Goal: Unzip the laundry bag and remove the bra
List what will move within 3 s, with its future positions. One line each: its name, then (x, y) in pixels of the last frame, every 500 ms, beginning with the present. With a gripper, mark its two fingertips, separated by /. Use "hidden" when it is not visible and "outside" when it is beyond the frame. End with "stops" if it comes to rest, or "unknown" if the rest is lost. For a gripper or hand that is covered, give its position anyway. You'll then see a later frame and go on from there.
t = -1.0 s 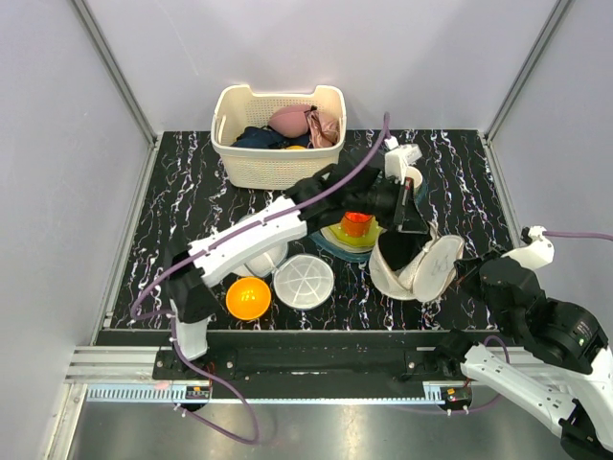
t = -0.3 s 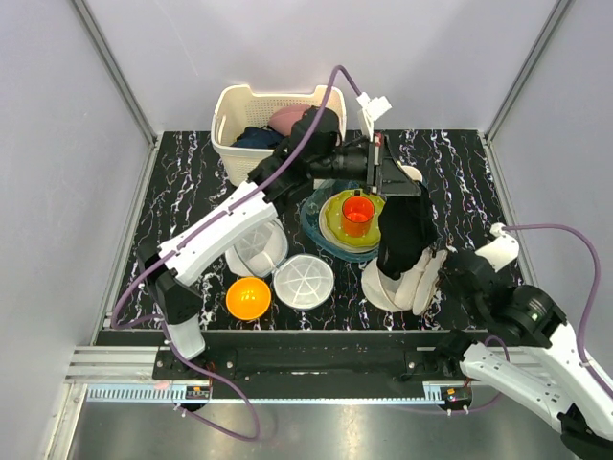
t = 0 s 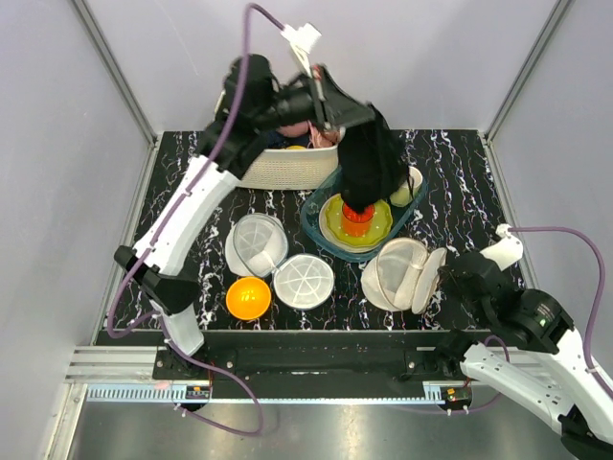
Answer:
cream round laundry bag: (403, 275) (403, 273) (433, 261) (473, 231) (453, 258) stops
black bra: (371, 159) (271, 122) (279, 140) stops
robot's left gripper: (373, 111)/(373, 111) (277, 72)/(277, 72) (255, 117)/(276, 102) (255, 144)/(282, 139) (254, 197)/(281, 192) (243, 199)/(272, 195) (237, 203)/(267, 200)
robot's right gripper: (442, 269)/(442, 269) (443, 264)/(443, 264) (474, 253)/(474, 253) (507, 224)/(507, 224) (456, 226)/(493, 246) (411, 203)/(449, 213) (417, 190)/(453, 200)

